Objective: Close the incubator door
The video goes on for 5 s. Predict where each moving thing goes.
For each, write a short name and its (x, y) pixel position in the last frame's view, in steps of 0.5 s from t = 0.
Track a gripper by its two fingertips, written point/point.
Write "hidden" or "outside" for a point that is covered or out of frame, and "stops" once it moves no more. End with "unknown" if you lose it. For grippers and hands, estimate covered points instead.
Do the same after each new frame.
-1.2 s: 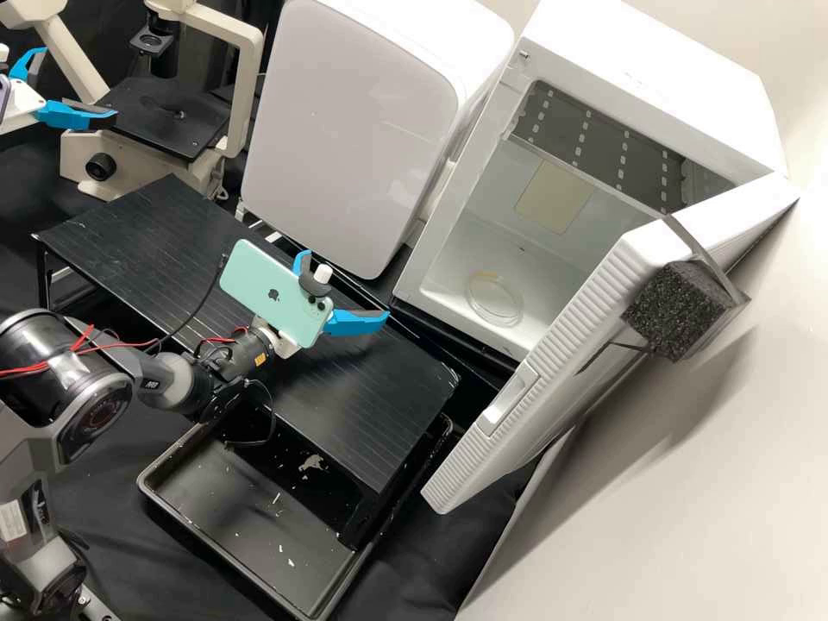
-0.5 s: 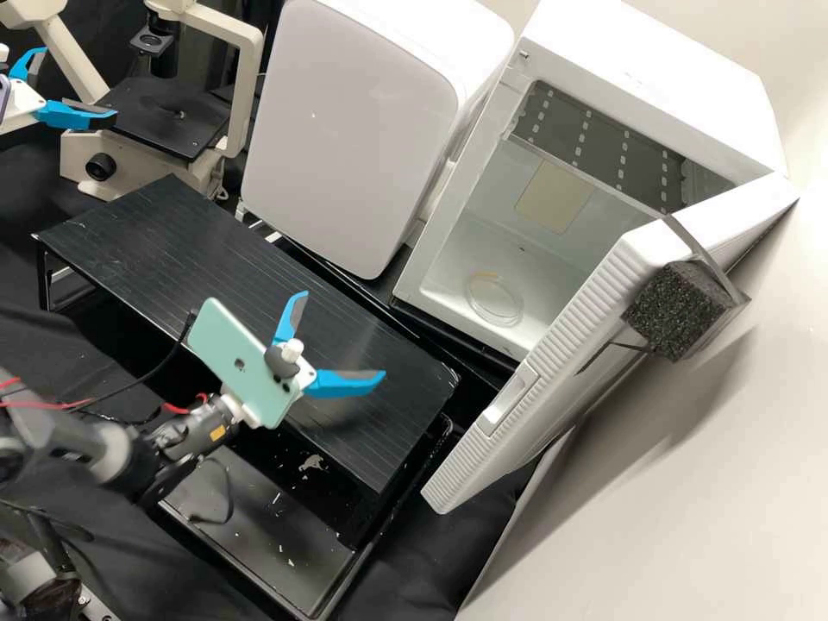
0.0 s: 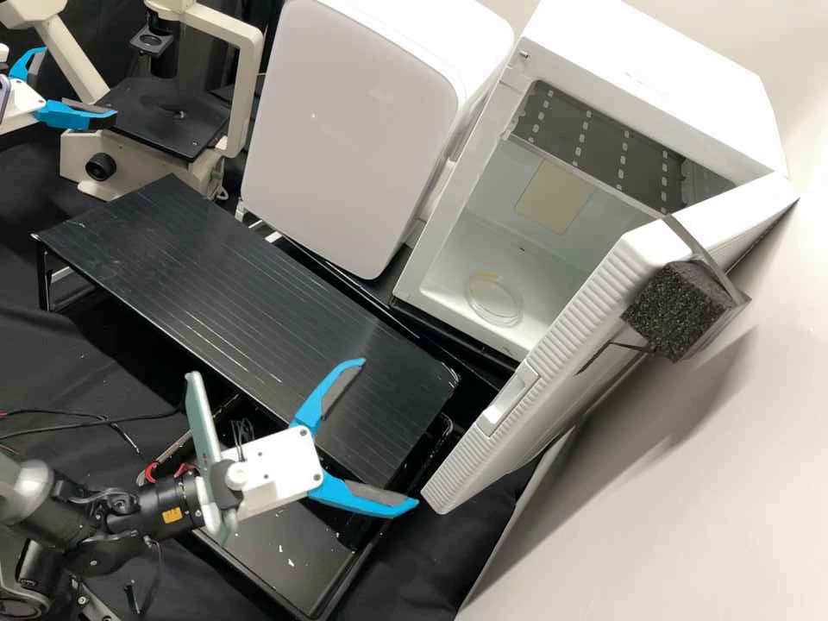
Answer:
white incubator door: (599, 347) (599, 347) (599, 347) (599, 347) (599, 345) (599, 346) (599, 347) (599, 347) (604, 351) (595, 330) (578, 279)
robot's right gripper: (410, 507)/(363, 370) (453, 554)/(418, 418) (470, 533)/(430, 402) (477, 522)/(434, 395) (468, 506)/(422, 380) (442, 480)/(389, 354) (459, 529)/(418, 394) (480, 532)/(438, 401) (484, 516)/(442, 388) (475, 500)/(431, 373) (434, 413)/(369, 310)

